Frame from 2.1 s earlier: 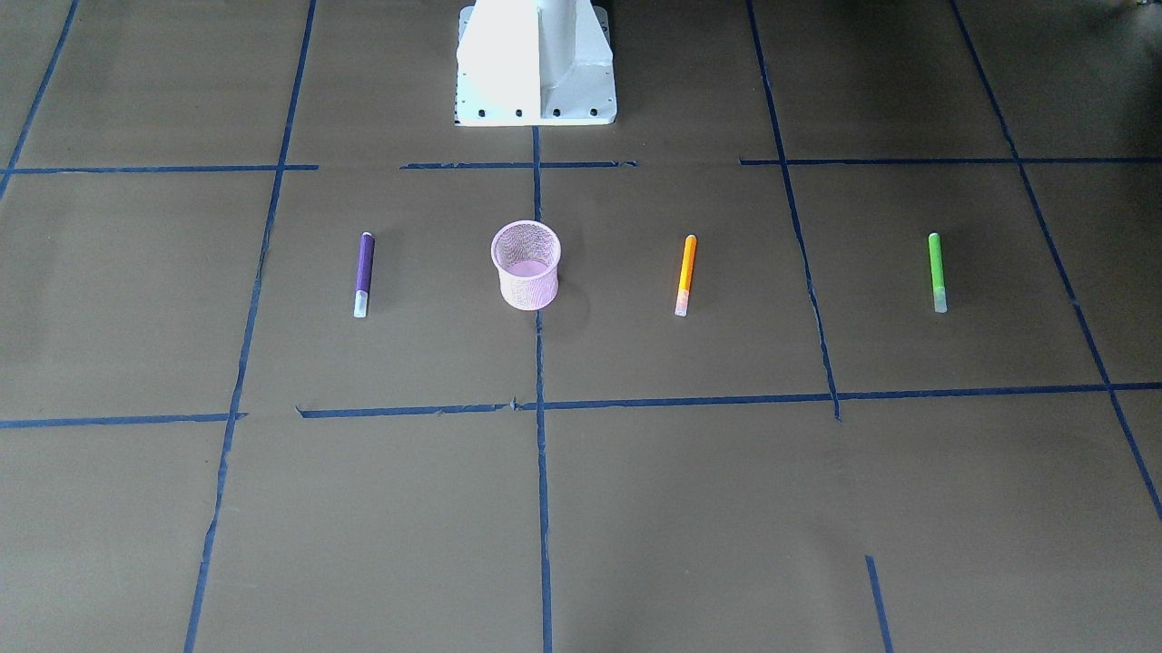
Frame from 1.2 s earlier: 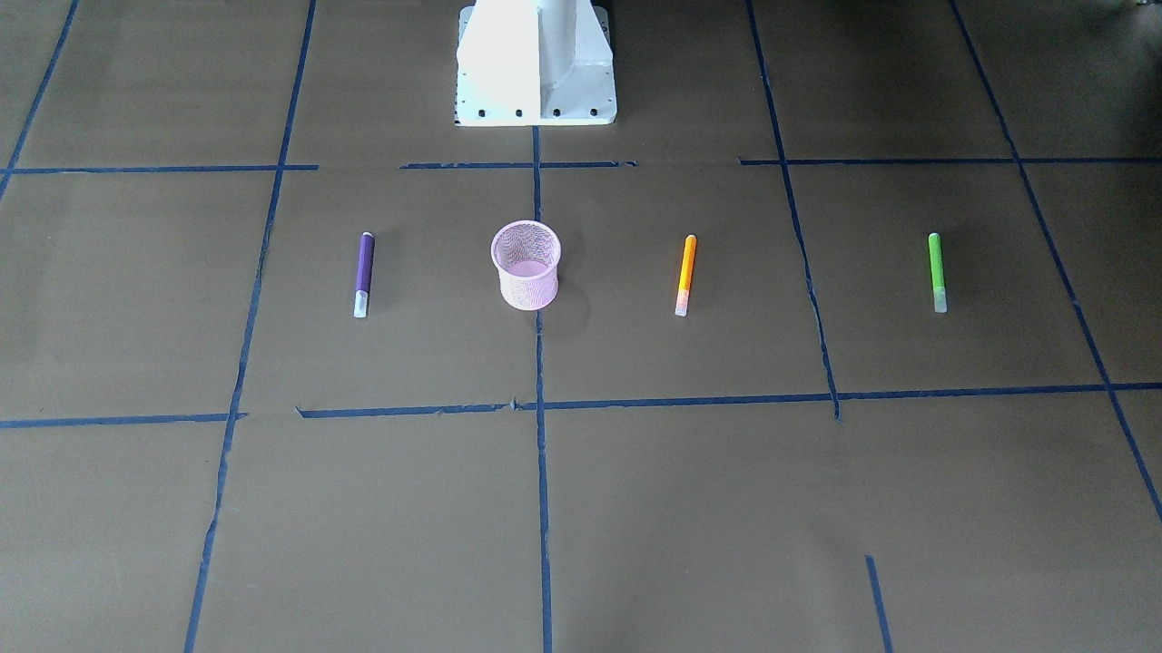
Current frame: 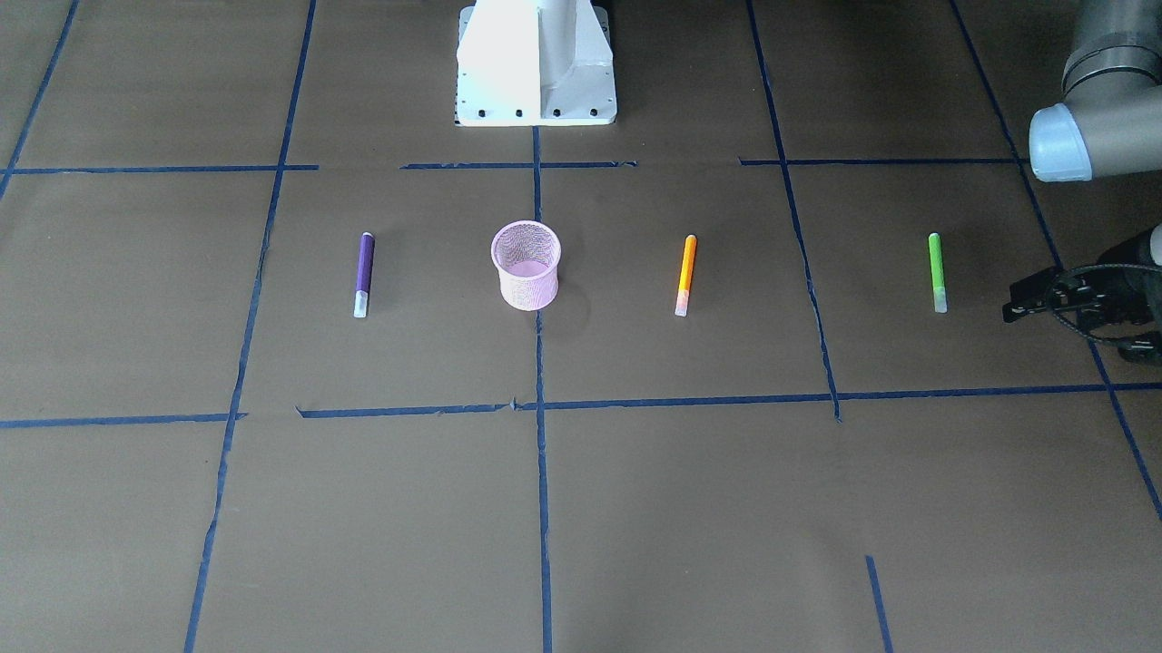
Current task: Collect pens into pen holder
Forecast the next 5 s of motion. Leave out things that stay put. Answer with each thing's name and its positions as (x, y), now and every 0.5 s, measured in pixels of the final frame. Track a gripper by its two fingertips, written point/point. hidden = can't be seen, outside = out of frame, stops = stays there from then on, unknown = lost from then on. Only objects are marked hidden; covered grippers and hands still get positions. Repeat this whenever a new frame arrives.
robot's left gripper: (1075, 325)/(1006, 316) (1038, 328)/(972, 315) (1011, 312)/(950, 296) (985, 308)/(926, 294) (978, 307)/(921, 292) (975, 304)/(920, 289) (962, 303)/(923, 292) (948, 301)/(932, 297) (942, 301)/(932, 298) (936, 306)/(925, 302) (931, 312)/(920, 309)

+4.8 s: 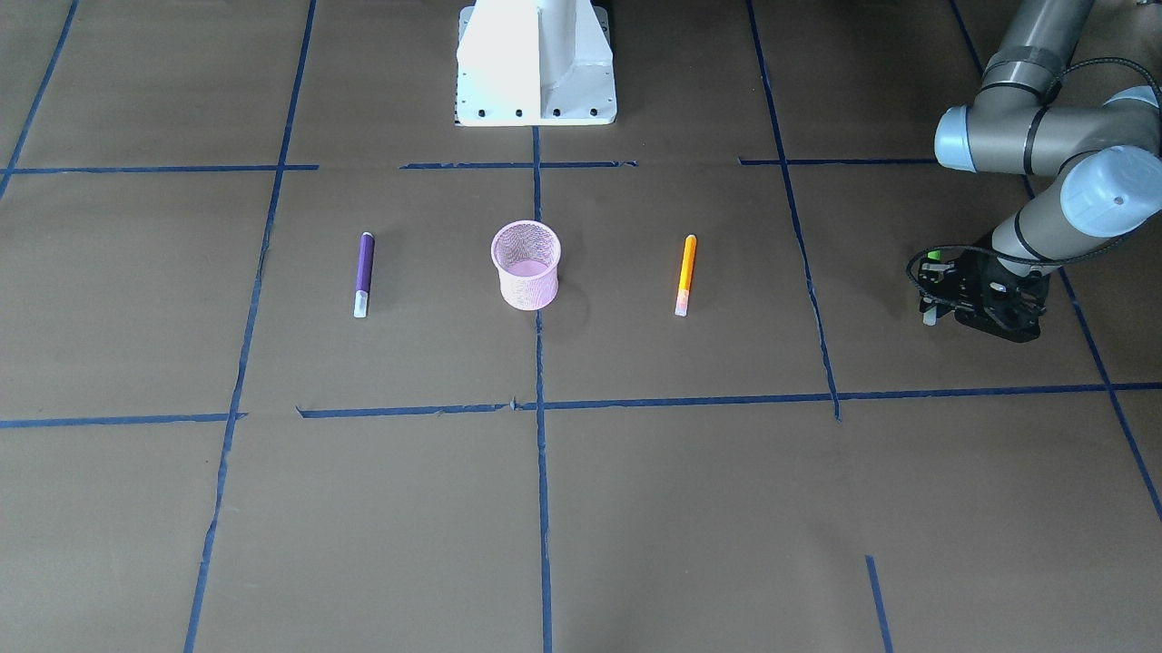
green pen: (931, 287) (930, 287) (914, 291) (855, 305) (794, 314) (725, 298) (657, 279) (590, 260) (546, 249) (541, 252) (536, 254)
robot's left gripper: (931, 312)/(921, 308) (930, 313)/(919, 309) (927, 313)/(916, 309) (886, 335)/(875, 330) (790, 342)/(777, 336) (719, 324)/(706, 317) (635, 310)/(622, 303) (577, 287)/(565, 279) (522, 251)/(511, 242) (517, 254)/(506, 245) (529, 273)/(518, 264)

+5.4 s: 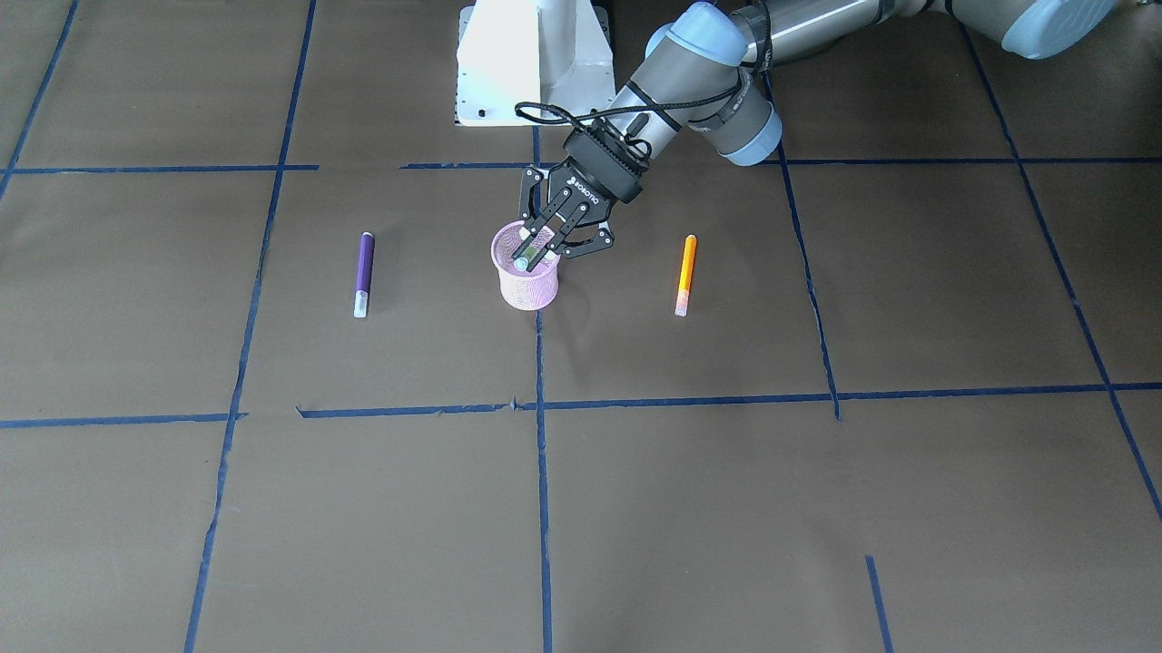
robot's left gripper: (523, 269)/(513, 261) (521, 264)/(507, 251) (548, 269)/(492, 220) (608, 296)/(545, 254) (679, 312)/(611, 280) (735, 311)/(664, 287) (741, 310)/(671, 287) (751, 308)/(682, 287) (755, 298)/(689, 278) (729, 294)/(672, 268) (729, 298)/(673, 273)

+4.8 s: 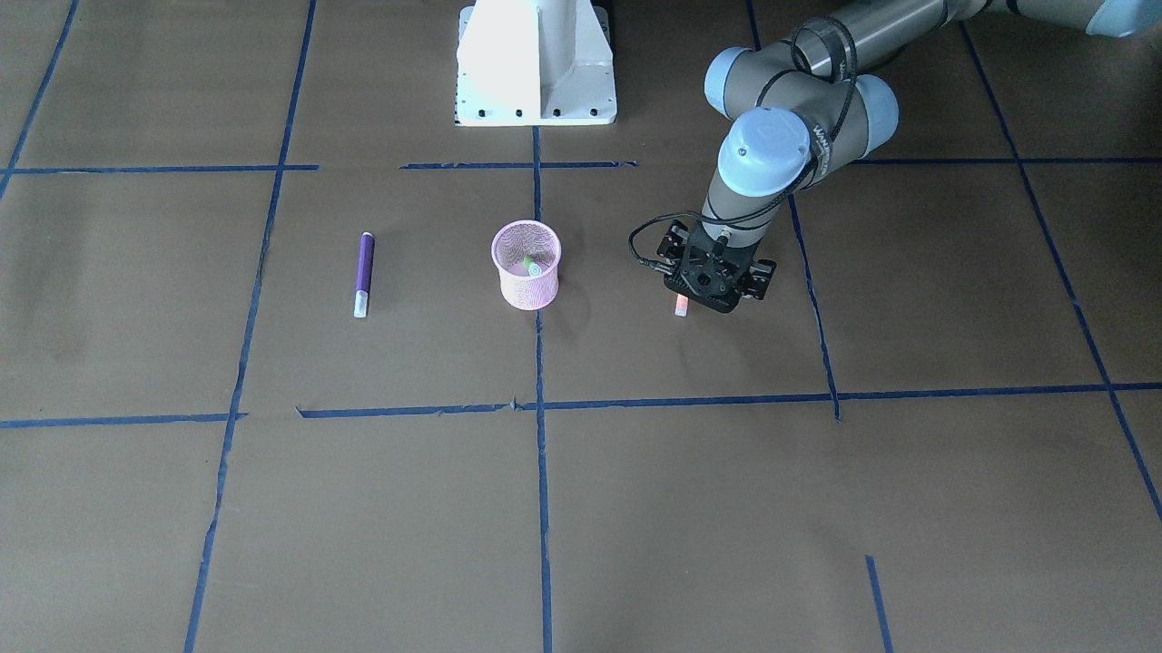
yellow pen: hidden hidden hidden (289, 263) (364, 253) (449, 242) (486, 242) (512, 244) (521, 261) stops
robot's left gripper: (730, 298)/(675, 272) (718, 291)/(663, 268) (711, 284)/(657, 262) stops
robot's right gripper: outside outside (100, 296)/(86, 301) (277, 270)/(263, 277) (445, 241)/(431, 248) (473, 243)/(457, 247) (510, 239)/(494, 243) (530, 242)/(515, 245) (533, 265)/(519, 268) (538, 261)/(522, 266) (560, 233)/(493, 251)

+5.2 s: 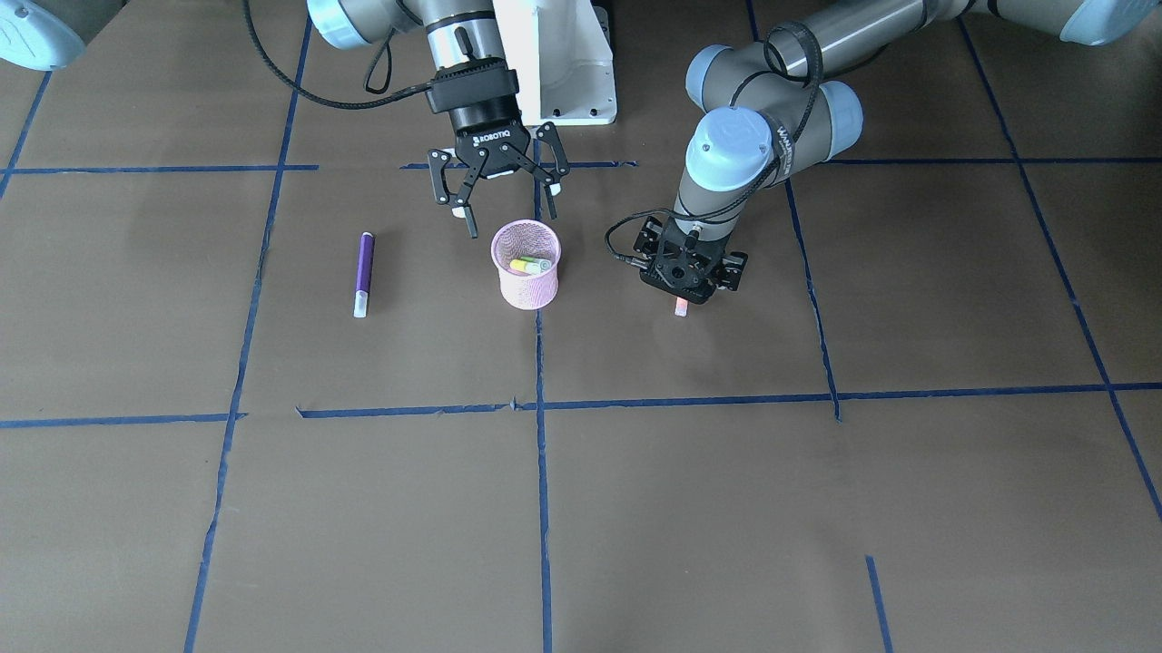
orange pen: (686, 274) (684, 275) (683, 277) (683, 280) (673, 280) (655, 278) (623, 263) (587, 245) (565, 235) stops
robot's left gripper: (706, 290)/(653, 268) (702, 289)/(654, 269) (685, 285)/(671, 279) (683, 285)/(673, 281) (685, 295)/(673, 290) (661, 289)/(647, 283) (631, 280)/(616, 274) (597, 265)/(582, 257) (566, 243)/(552, 234) (562, 234)/(549, 227) (567, 244)/(555, 238)
robot's right gripper: (552, 222)/(480, 239) (504, 229)/(428, 242) (490, 238)/(413, 249) (482, 242)/(405, 253) (436, 254)/(360, 261) (400, 259)/(330, 262) (380, 265)/(313, 266) (380, 266)/(315, 266) (387, 281)/(324, 281) stops

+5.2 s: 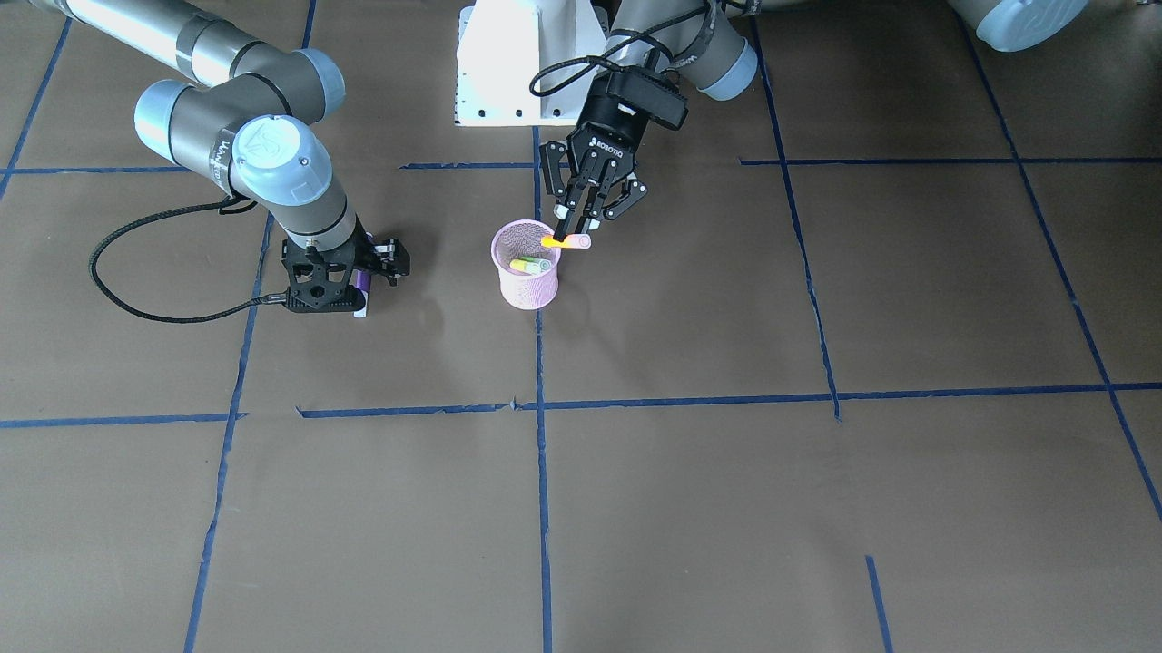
orange pen: (565, 241) (552, 241) (540, 241) (534, 255) stops
robot's left gripper: (570, 249)/(557, 244) (556, 244)/(544, 239) (543, 246)/(531, 242) (545, 243)/(512, 229) (562, 216)/(494, 182) (630, 276)/(560, 244) (745, 325)/(673, 300) (829, 336)/(755, 312) (884, 346)/(810, 325) (1033, 367)/(962, 348) outside/(1100, 342)
robot's right gripper: (393, 281)/(330, 283) (393, 281)/(330, 283) (393, 281)/(331, 282) (395, 280)/(332, 281) (395, 279)/(333, 281) (394, 279)/(331, 280) (392, 278)/(337, 279) (385, 279)/(348, 280) (373, 280)/(362, 280) stops

